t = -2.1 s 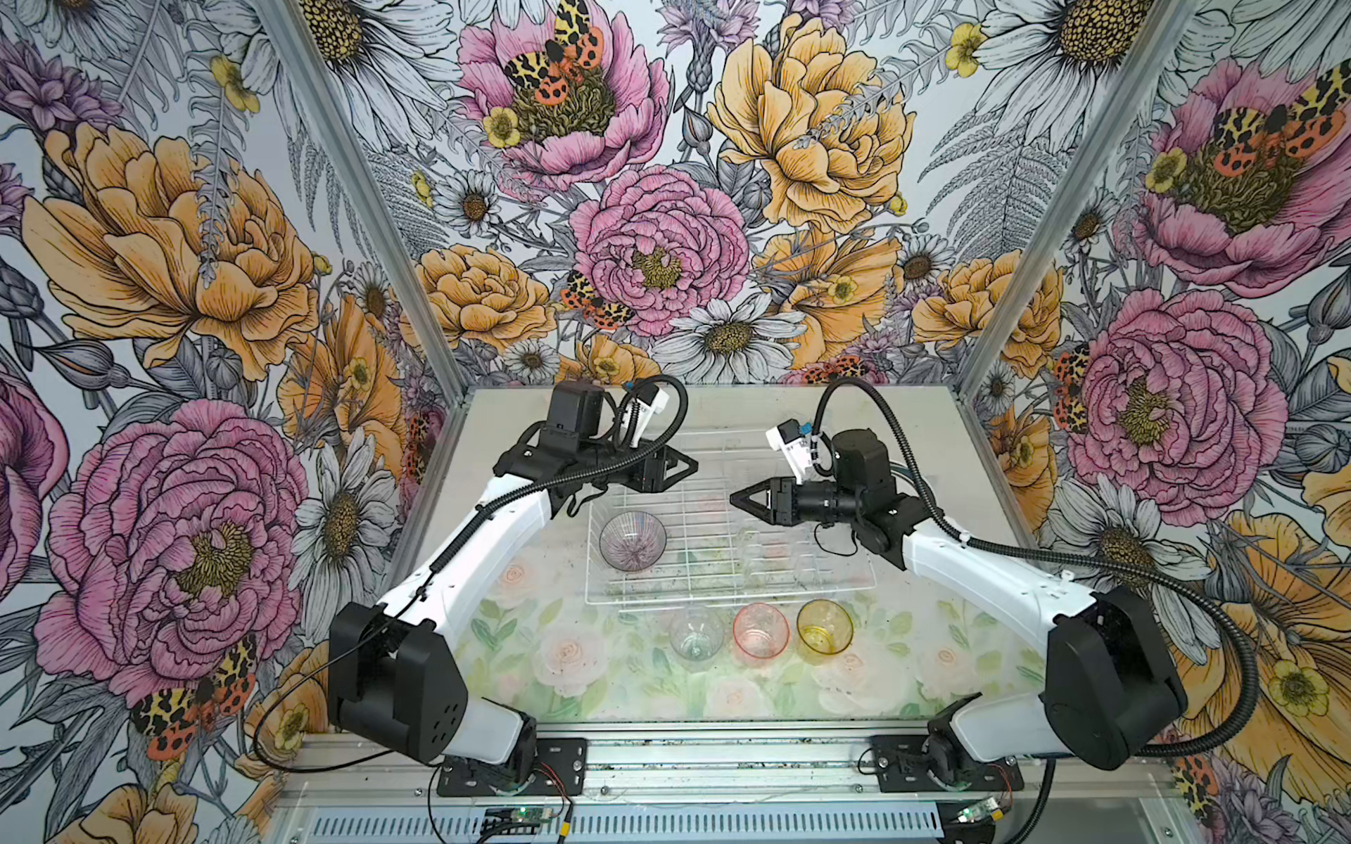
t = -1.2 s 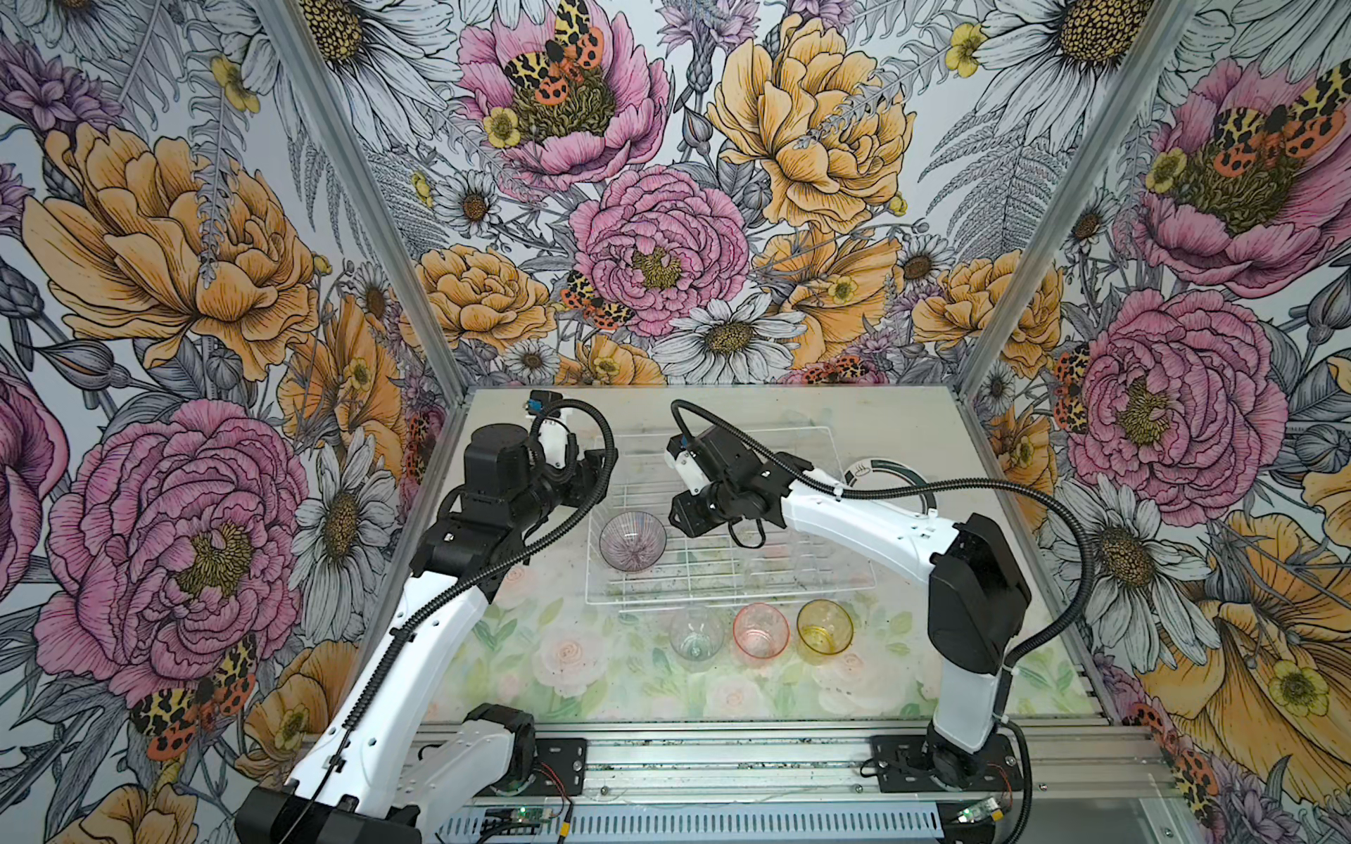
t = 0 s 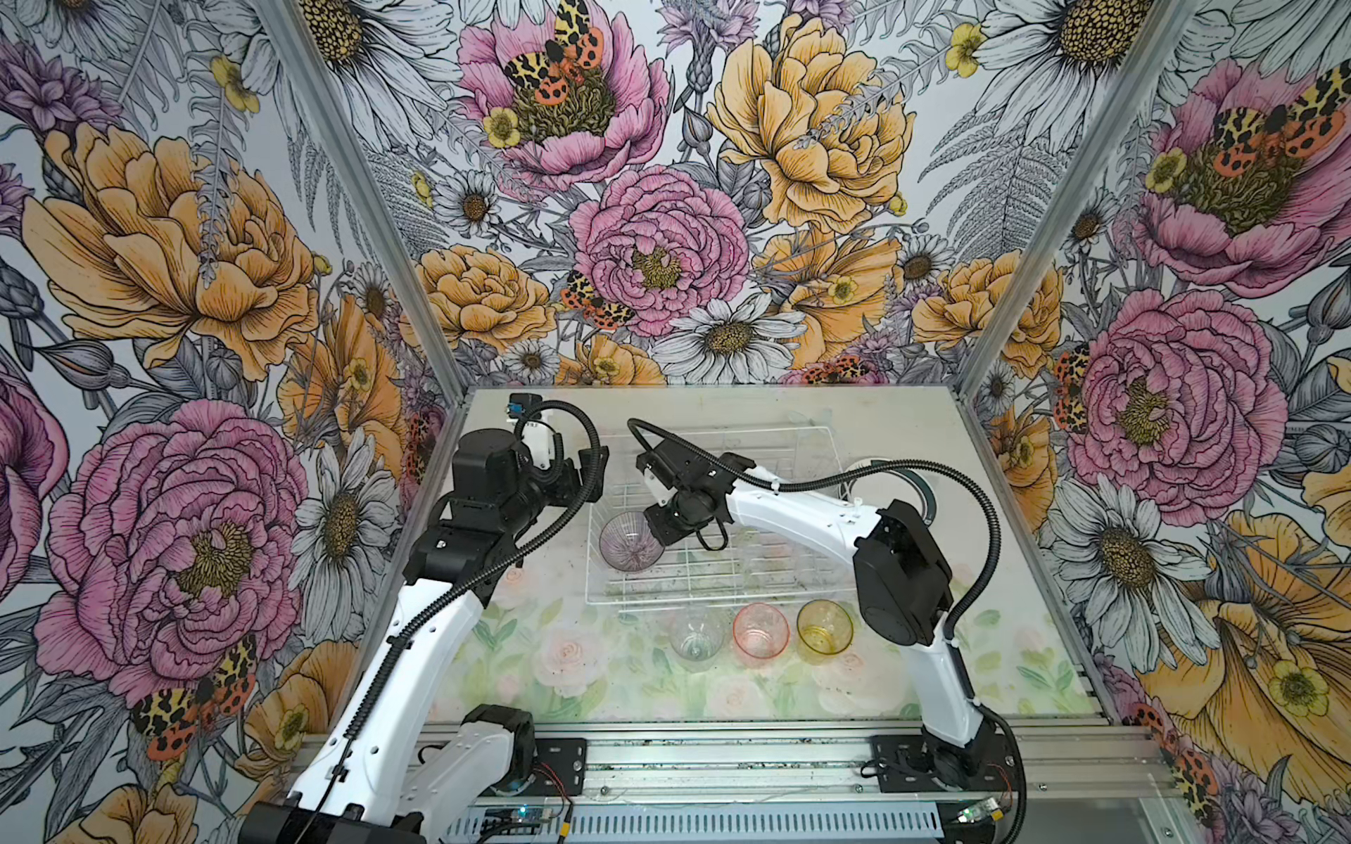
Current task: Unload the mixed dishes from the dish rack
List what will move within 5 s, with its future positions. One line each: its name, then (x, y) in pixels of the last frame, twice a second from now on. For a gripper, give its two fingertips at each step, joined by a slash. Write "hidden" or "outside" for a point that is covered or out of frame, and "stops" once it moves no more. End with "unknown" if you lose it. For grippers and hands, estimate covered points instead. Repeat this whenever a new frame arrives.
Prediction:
purple glass bowl: (633, 540) (633, 540) (631, 542) (643, 523) (651, 543) (632, 625) (614, 683) (616, 670) (622, 657) stops
robot's right gripper: (654, 532)/(666, 526) (653, 529)/(659, 526) (656, 526)/(658, 525) (668, 511)/(670, 510) (682, 512)/(684, 511) (642, 602)/(644, 600) (631, 656)/(632, 653) (634, 629)/(635, 627) (643, 612)/(644, 610) stops

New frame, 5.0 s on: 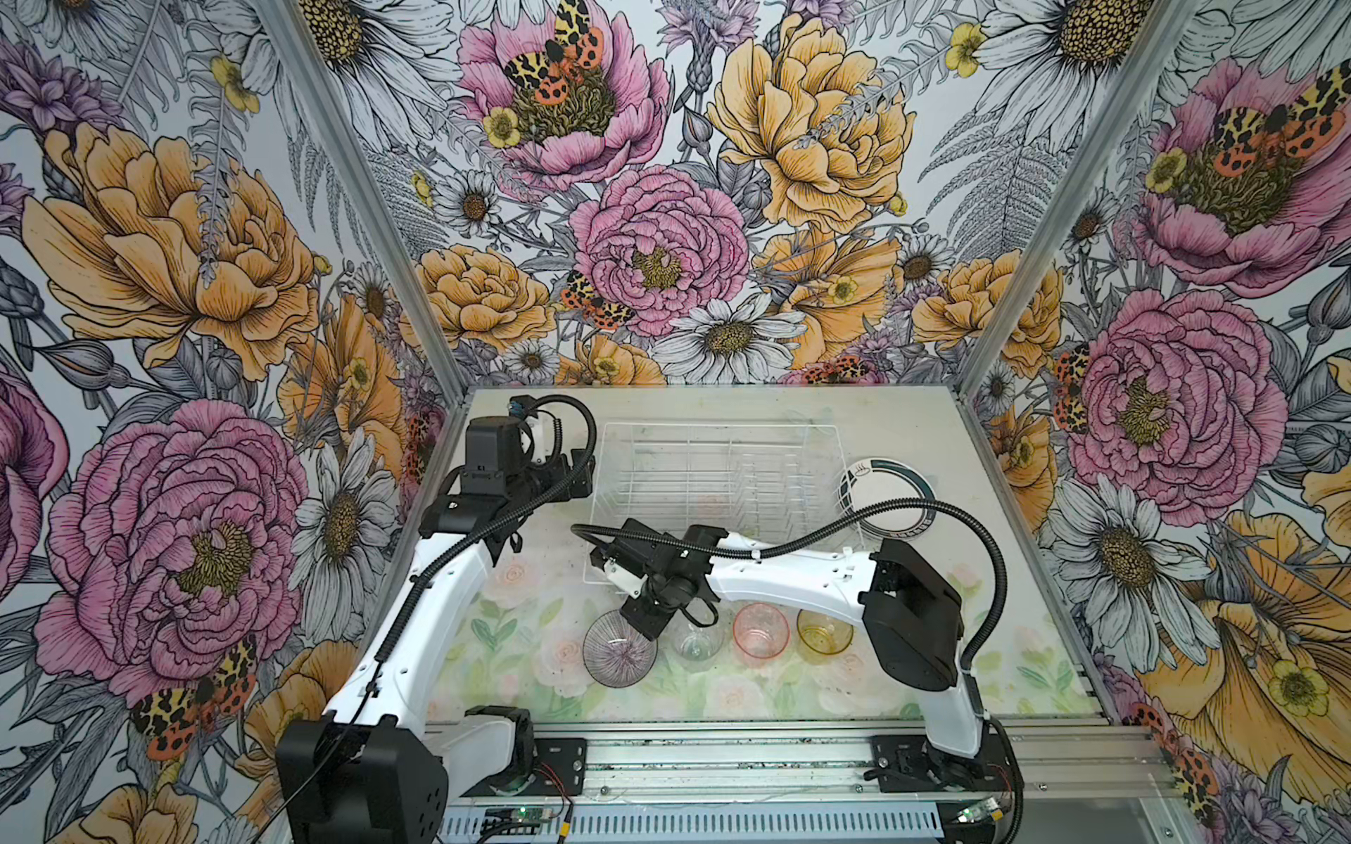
robot's left gripper: (539, 466)/(592, 461) (539, 466)/(592, 461) (539, 466)/(592, 461) (538, 465)/(591, 460) (537, 465)/(591, 460) (538, 462)/(591, 457) (536, 458)/(589, 455) (507, 486)/(563, 480) (523, 501)/(574, 501) (521, 489)/(572, 489) (521, 489)/(572, 489)
robot's right gripper: (638, 616)/(640, 614) (635, 615)/(637, 613) (635, 616)/(637, 613) (632, 613)/(639, 605) (626, 605)/(638, 591) (660, 589)/(676, 571) (814, 478)/(854, 470) (920, 484)/(969, 498) (926, 486)/(970, 502) (924, 496)/(967, 513) (908, 494)/(955, 508)

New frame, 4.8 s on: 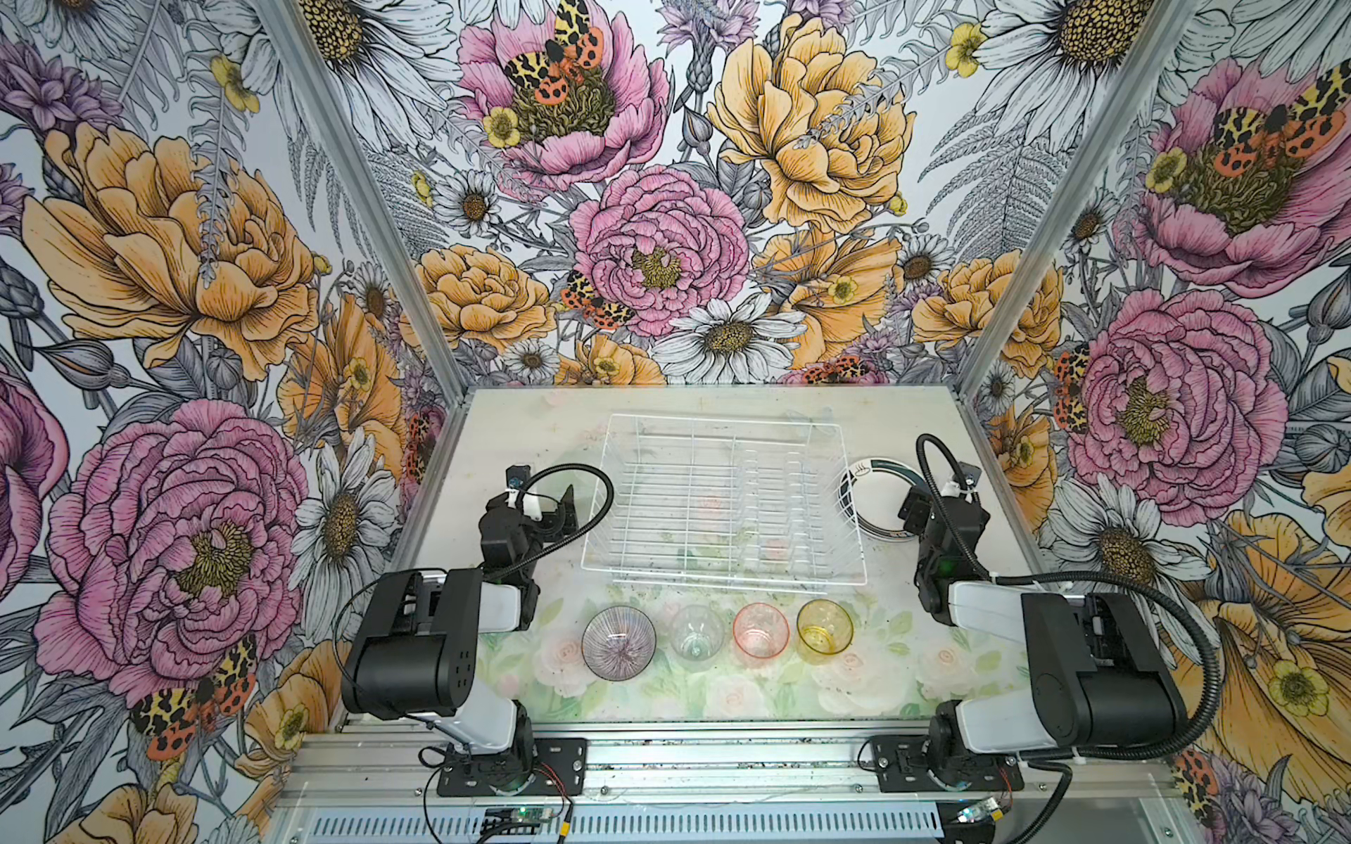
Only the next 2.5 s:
robot's right gripper: (921, 486)/(965, 502) (892, 491)/(940, 499) stops

